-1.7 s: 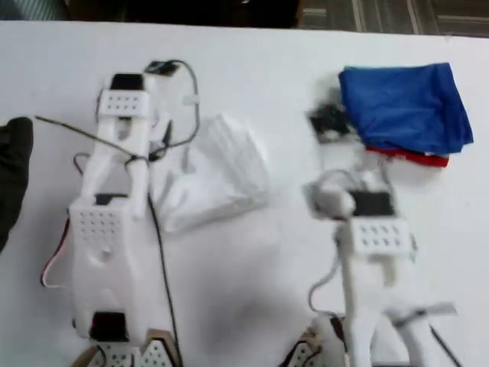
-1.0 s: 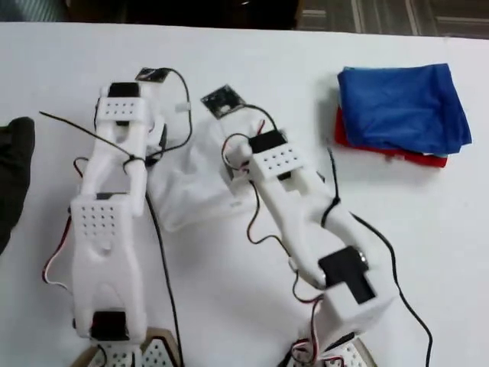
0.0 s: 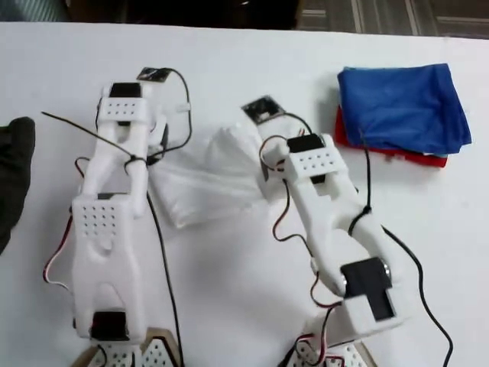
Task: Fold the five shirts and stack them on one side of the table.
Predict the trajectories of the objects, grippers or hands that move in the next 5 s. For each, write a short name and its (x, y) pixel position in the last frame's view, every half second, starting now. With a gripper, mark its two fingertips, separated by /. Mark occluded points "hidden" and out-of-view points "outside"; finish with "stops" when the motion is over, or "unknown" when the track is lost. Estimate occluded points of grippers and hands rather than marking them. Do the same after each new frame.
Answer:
left gripper: (157, 160)/(147, 161) (161, 159)/(152, 160) (165, 159)/(156, 159) (166, 157)/(156, 157) (162, 154)/(151, 154) (158, 151)/(146, 151) (175, 184)/(164, 181) (182, 197)/(172, 193) (157, 179)/(145, 177) (108, 179)/(95, 180) (85, 186)/(73, 189)
right gripper: (267, 167)/(277, 162) (251, 155)/(262, 149) (234, 143)/(247, 136) (231, 131)/(245, 124) (247, 120)/(262, 114) (264, 109)/(280, 104) (247, 128)/(262, 123) (248, 134)/(262, 130) (249, 129)/(269, 123) (230, 141)/(257, 131) (232, 153)/(246, 147)

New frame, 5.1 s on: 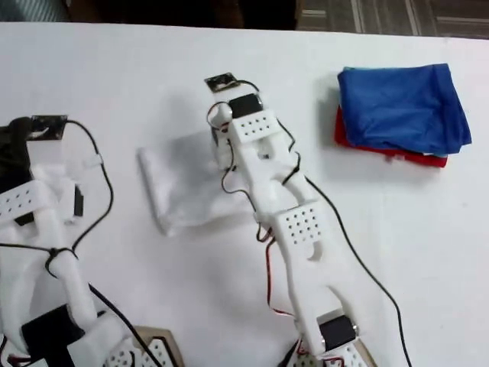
white shirt: (208, 177) (225, 169) (305, 119) (376, 100) (395, 103) (402, 108) (403, 109) (403, 109) (406, 112) stops
left gripper: (82, 187)/(70, 190) (82, 187)/(70, 190) (82, 187)/(70, 190) (82, 187)/(70, 190) (82, 187)/(70, 190) (82, 187)/(70, 190) (82, 187)/(70, 190) (82, 187)/(70, 190) (82, 188)/(70, 192) (30, 201)/(17, 209) outside
right gripper: (234, 154)/(244, 150) (254, 146)/(265, 142) (319, 100)/(330, 95) (401, 81)/(411, 75) (429, 84)/(439, 80) (442, 90)/(454, 90) (432, 89)/(456, 89) (429, 96)/(457, 97) (431, 106)/(456, 107) (421, 94)/(450, 94) (412, 95)/(445, 96)

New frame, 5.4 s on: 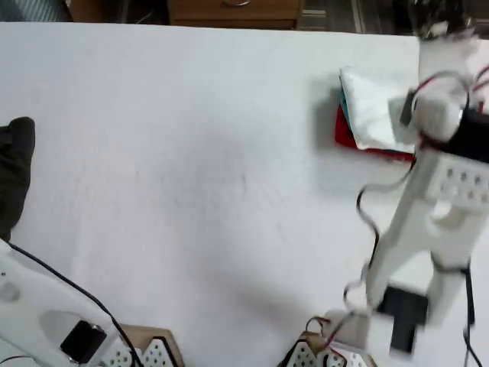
dark printed T-shirt: (12, 177) (12, 177) (27, 186) (66, 204) (98, 213) (115, 216) (115, 216) (114, 215) (110, 213) (104, 212) (101, 213)
left gripper: outside outside outside (194, 165)/(184, 160) (185, 168)/(171, 163) (83, 145)/(57, 148) (96, 143)/(73, 148) (99, 139)/(82, 144) (72, 144)/(62, 149) (36, 169)/(26, 176) (15, 197)/(6, 205)
right gripper: (405, 99)/(442, 102) (379, 161)/(413, 158) (359, 203)/(390, 196) (350, 221)/(382, 212) (330, 219)/(361, 208) (279, 214)/(309, 196) (243, 224)/(270, 202) (221, 225)/(245, 202) (214, 220)/(236, 199) (194, 222)/(211, 206) (173, 216)/(182, 206)

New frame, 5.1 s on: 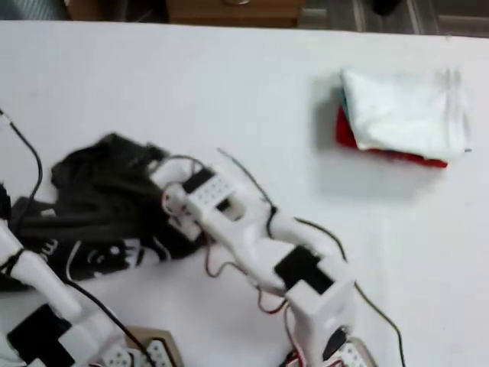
dark printed T-shirt: (101, 213) (144, 196) (205, 193) (208, 192) (210, 192) (212, 191) (212, 193) (212, 196) (212, 200) (211, 207) (211, 211)
left gripper: (11, 203)/(2, 211) (50, 167)/(38, 172) (89, 151)/(63, 155) (134, 154)/(102, 155) (171, 158)/(135, 156) (178, 167)/(143, 165) (171, 190)/(144, 183) (161, 205)/(144, 197) (153, 217)/(141, 209) (145, 225)/(134, 217) (144, 237)/(132, 229)
right gripper: (168, 215)/(176, 206) (244, 151)/(255, 143) (287, 161)/(300, 154) (304, 184)/(324, 174) (317, 204)/(343, 191) (315, 211)/(345, 195) stops

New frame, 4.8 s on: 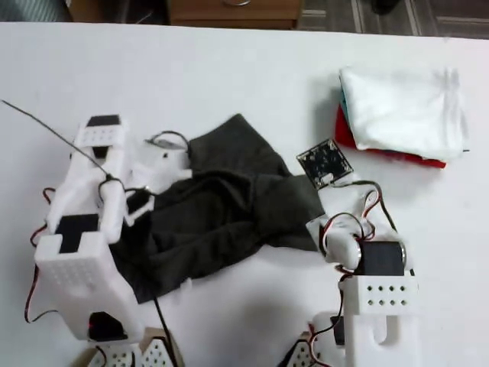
dark printed T-shirt: (211, 211) (211, 211) (227, 195) (223, 194) (223, 194) (223, 194) (222, 194) (214, 195) stops
left gripper: (141, 230)/(130, 222) (149, 248)/(134, 240) (140, 172)/(129, 165) (134, 151)/(115, 143) (123, 178)/(97, 171) (116, 193)/(94, 187) (117, 198)/(106, 192) (96, 195)/(87, 191) (92, 200)/(83, 195) stops
right gripper: (313, 211)/(344, 194) (313, 210)/(344, 193) (313, 209)/(344, 192) (314, 208)/(345, 191) (328, 206)/(359, 194) (336, 205)/(368, 194) (336, 205)/(368, 194) (305, 199)/(335, 186) (263, 182)/(293, 165) (260, 179)/(284, 165) (268, 180)/(283, 171)

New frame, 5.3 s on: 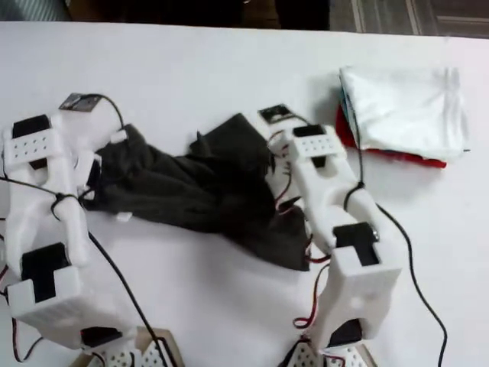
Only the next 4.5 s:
dark printed T-shirt: (212, 193) (216, 187) (219, 181) (223, 172) (231, 151) (215, 173) (247, 215) (256, 243) (248, 258) (223, 191)
left gripper: (92, 200)/(83, 195) (92, 196)/(83, 191) (93, 192)/(84, 187) (90, 185)/(81, 181) (76, 167)/(64, 163) (41, 171)/(28, 171) (31, 174)/(18, 177) (32, 196)/(20, 199) (37, 202)/(24, 205) (70, 124)/(59, 124)
right gripper: (272, 180)/(283, 175) (287, 161)/(298, 155) (301, 141)/(314, 135) (319, 121)/(333, 115) (349, 102)/(366, 94) (389, 117)/(412, 106) (447, 171)/(473, 166) (467, 254)/(487, 250) (461, 233)/(486, 231) (345, 80)/(363, 74)

